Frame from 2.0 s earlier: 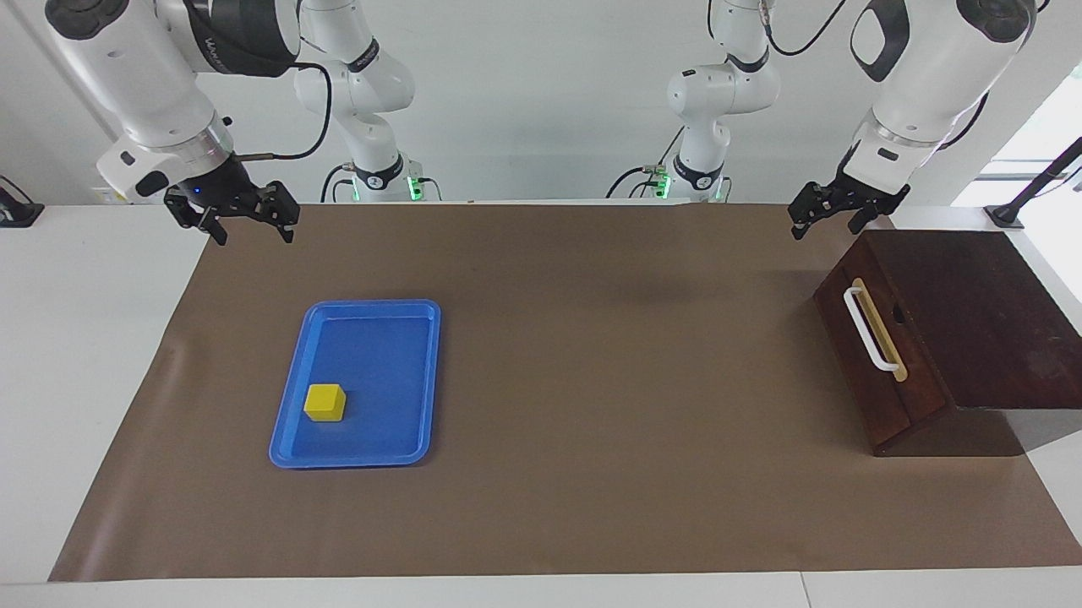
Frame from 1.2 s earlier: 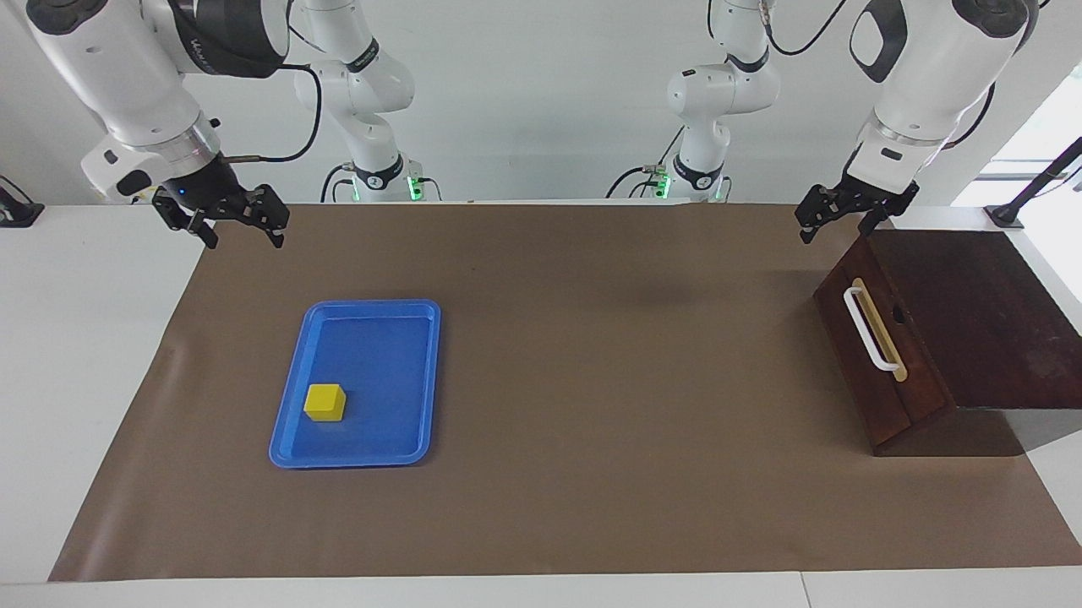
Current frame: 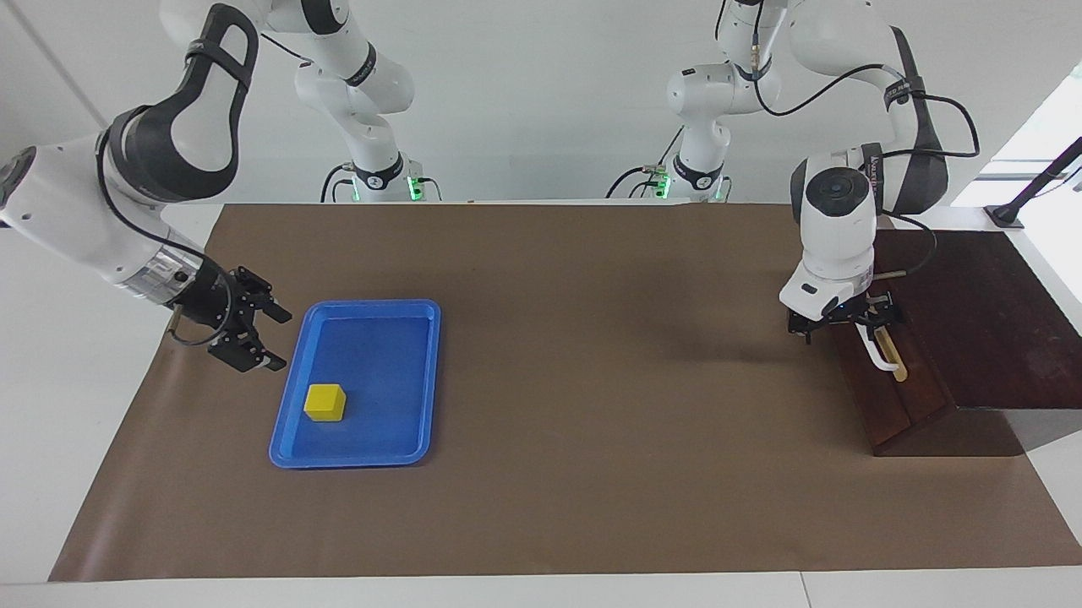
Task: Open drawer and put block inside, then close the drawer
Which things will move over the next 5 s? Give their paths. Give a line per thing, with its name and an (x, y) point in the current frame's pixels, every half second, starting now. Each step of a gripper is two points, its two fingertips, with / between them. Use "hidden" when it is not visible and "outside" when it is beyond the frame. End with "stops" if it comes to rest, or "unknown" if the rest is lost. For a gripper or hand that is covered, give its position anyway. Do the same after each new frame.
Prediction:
yellow block: (325, 402) (325, 402) (325, 402) (325, 402) (325, 402) (325, 402) (325, 402) (326, 399) (328, 402) (415, 385) (506, 367)
wooden drawer with white handle: (937, 338) (937, 338) (937, 338) (902, 338) (873, 339) (855, 339) stops
robot's left gripper: (814, 341)/(871, 336) (826, 349)/(883, 345) (825, 355)/(881, 349) (776, 366)/(830, 359) (752, 367)/(806, 361) (731, 365)/(784, 361) (737, 362)/(790, 356) (743, 348)/(798, 339) (741, 320)/(793, 307) (760, 299)/(801, 276) (743, 309)/(753, 268)
robot's right gripper: (285, 324)/(277, 368) (290, 346)/(278, 391) (305, 366)/(293, 410) (311, 376)/(300, 419) (317, 379)/(307, 421) (320, 380)/(309, 422) (322, 385)/(314, 417) (323, 388)/(317, 413) (322, 392)/(316, 418) (413, 384)/(413, 411) (518, 356)/(528, 380)

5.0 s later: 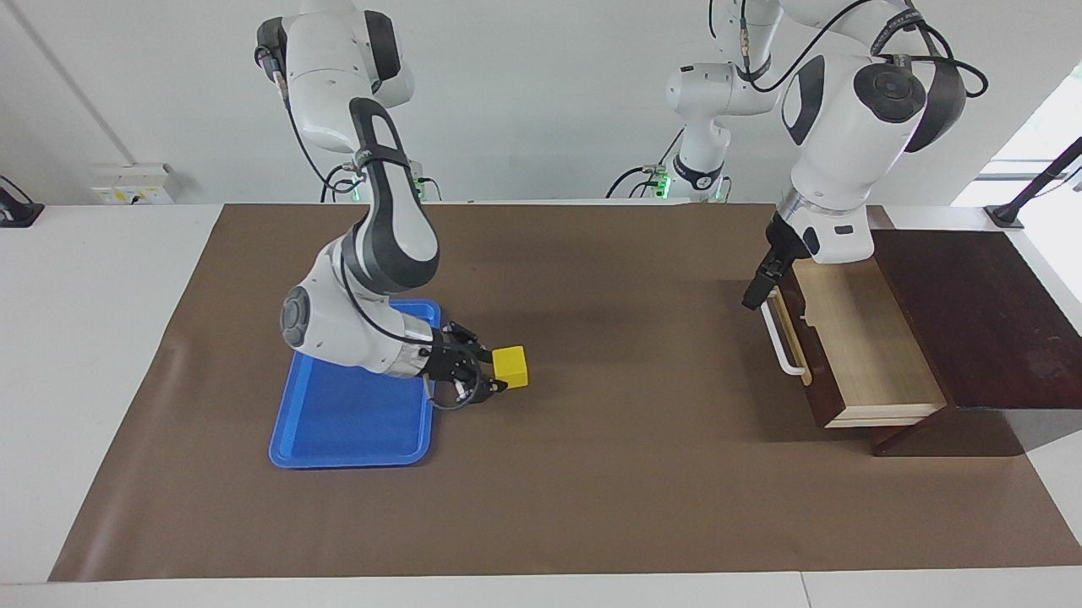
yellow block: (509, 367) (557, 357) (580, 353) stops
robot's left gripper: (741, 310)/(750, 268) (670, 334)/(654, 290) (609, 344)/(587, 306) (612, 363)/(584, 326) (595, 369)/(574, 332) (589, 370)/(575, 331) (589, 370)/(580, 344) stops
robot's right gripper: (520, 355)/(530, 379) (560, 350)/(570, 373) stops

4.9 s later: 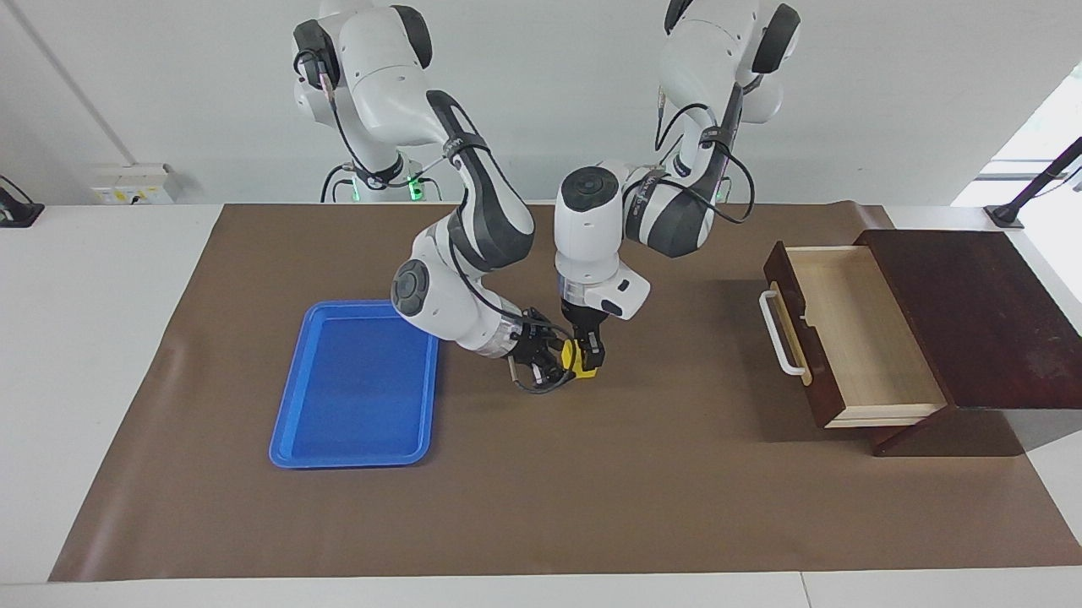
yellow block: (578, 358) (580, 357) (626, 333) (717, 312) (825, 292) (841, 304) (838, 318) (848, 316) stops
robot's left gripper: (589, 369)/(582, 345) (591, 365)/(584, 341) (631, 347)/(622, 321) (741, 313)/(728, 285) (860, 292)/(846, 262) (864, 310)/(854, 283) (856, 328)/(848, 303) (866, 325)/(853, 288) (824, 321)/(809, 278) (798, 340)/(782, 298) (819, 339)/(802, 297)
robot's right gripper: (564, 350)/(571, 376) (559, 345)/(566, 391) (541, 355)/(544, 402) (432, 340)/(437, 387) (295, 324)/(326, 351) (224, 301)/(280, 305) (244, 226)/(303, 224) (240, 231)/(300, 228) (242, 237)/(303, 232) (233, 238)/(294, 235) (225, 233)/(285, 231)

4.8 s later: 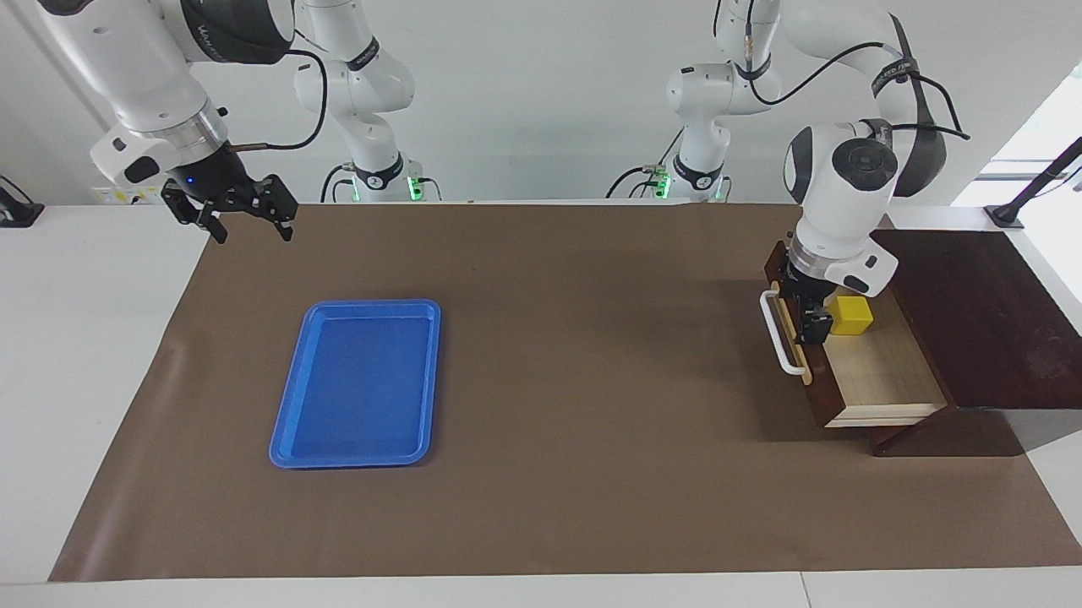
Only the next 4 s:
wooden drawer with white handle: (855, 339) (890, 339) (920, 338) (936, 338) stops
robot's left gripper: (805, 340)/(789, 298) (861, 337)/(842, 295) (895, 331)/(875, 290) (878, 322)/(873, 280) (812, 253)/(843, 224) (797, 243)/(844, 230) (795, 240)/(848, 236) (798, 231)/(851, 227) (798, 230)/(852, 227)

